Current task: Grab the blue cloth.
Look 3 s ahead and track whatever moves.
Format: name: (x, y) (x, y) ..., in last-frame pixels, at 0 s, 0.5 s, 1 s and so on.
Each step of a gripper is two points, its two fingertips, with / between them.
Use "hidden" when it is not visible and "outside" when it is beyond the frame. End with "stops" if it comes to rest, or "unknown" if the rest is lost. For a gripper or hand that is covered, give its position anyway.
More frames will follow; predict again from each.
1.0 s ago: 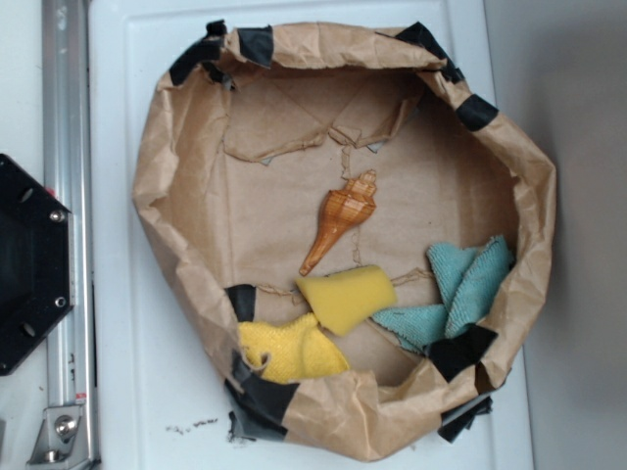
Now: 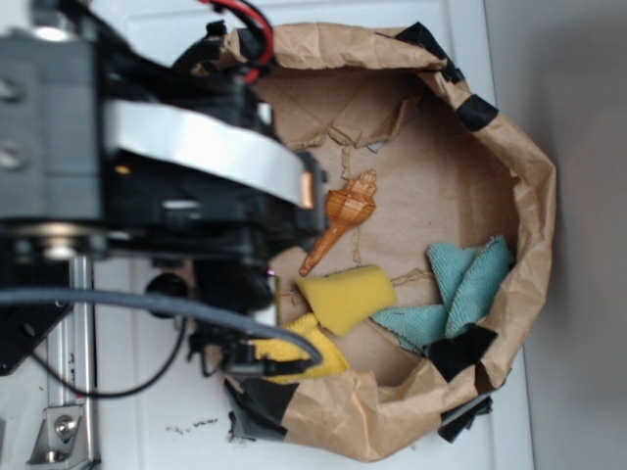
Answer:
robot's right gripper: (266, 170)/(270, 295) (384, 156)/(372, 270) (457, 201)/(435, 298) (468, 249)/(442, 342) (503, 255)/(474, 339) (488, 251)/(472, 310) (475, 252)/(467, 286)

